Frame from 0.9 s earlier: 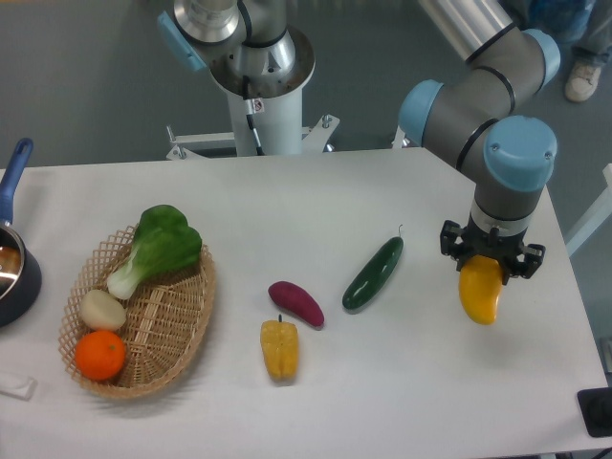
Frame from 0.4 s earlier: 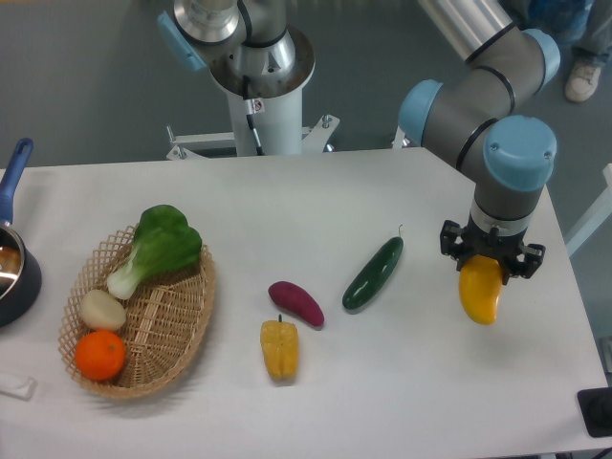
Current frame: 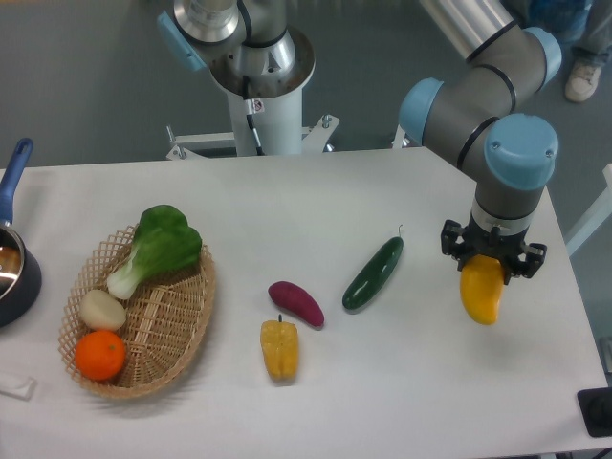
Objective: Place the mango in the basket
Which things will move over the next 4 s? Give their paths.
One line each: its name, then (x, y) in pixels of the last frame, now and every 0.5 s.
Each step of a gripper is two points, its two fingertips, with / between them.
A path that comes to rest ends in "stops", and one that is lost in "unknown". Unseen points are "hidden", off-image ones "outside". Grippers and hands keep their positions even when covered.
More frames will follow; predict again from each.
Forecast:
yellow mango: (482, 289) (436, 298) (346, 301) (235, 300) (182, 296) (166, 298) (162, 319) stops
gripper: (504, 270)/(484, 265) (468, 282)/(450, 277) (374, 288)/(357, 281) (256, 293)/(241, 286) (203, 291)/(187, 281) (199, 296)/(170, 276) (200, 299)/(161, 271) (265, 292)/(219, 270) (391, 275)/(339, 256)

